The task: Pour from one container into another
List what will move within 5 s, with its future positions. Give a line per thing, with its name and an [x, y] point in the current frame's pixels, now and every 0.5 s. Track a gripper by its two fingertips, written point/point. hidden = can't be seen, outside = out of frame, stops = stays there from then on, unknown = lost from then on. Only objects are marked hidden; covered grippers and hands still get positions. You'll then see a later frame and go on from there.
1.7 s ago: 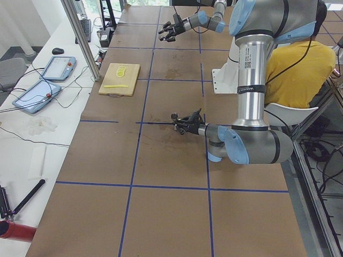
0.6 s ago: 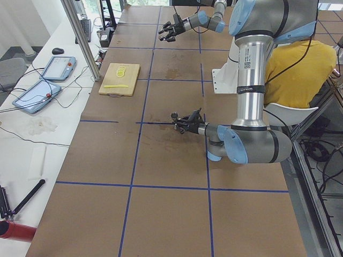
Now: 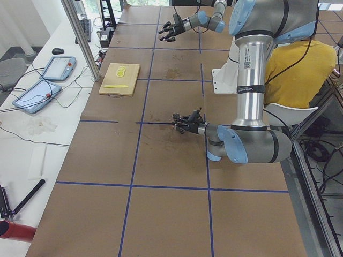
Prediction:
robot's left gripper: [173, 123]/[175, 120] [172, 125]/[176, 118] [171, 125]/[179, 115] [171, 120]/[178, 109] [168, 113]/[177, 103] [156, 113]/[167, 105] [133, 122]/[146, 117] [123, 135]/[137, 129] [117, 161]/[129, 151] [125, 192]/[135, 177] [148, 193]/[152, 174]

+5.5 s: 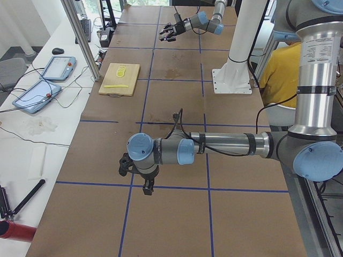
small clear glass: [162, 35] [165, 34] [168, 35] [172, 39] [175, 41] [178, 43] stops
robot's right gripper: [160, 43]/[158, 37] [163, 39]/[162, 34] [164, 41]/[163, 38] [169, 45]/[168, 42] [172, 48]/[172, 45] [175, 50]/[174, 46] [175, 50]/[175, 47] [175, 51]/[175, 47] [176, 51]/[175, 46] [176, 51]/[175, 45] [177, 49]/[175, 43]

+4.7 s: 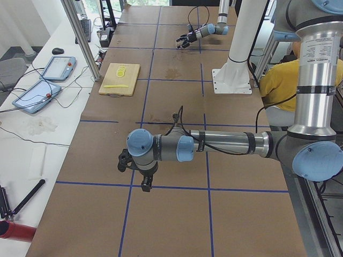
robot's right gripper: [176, 50]/[175, 45] [177, 47]/[175, 41] [173, 41]/[171, 35] [163, 33]/[162, 27] [160, 15]/[159, 10] [165, 6]/[164, 1] [175, 5]/[176, 0] [179, 7]/[179, 3] [180, 8]/[181, 5] [180, 9]/[180, 5] [178, 9]/[178, 4]

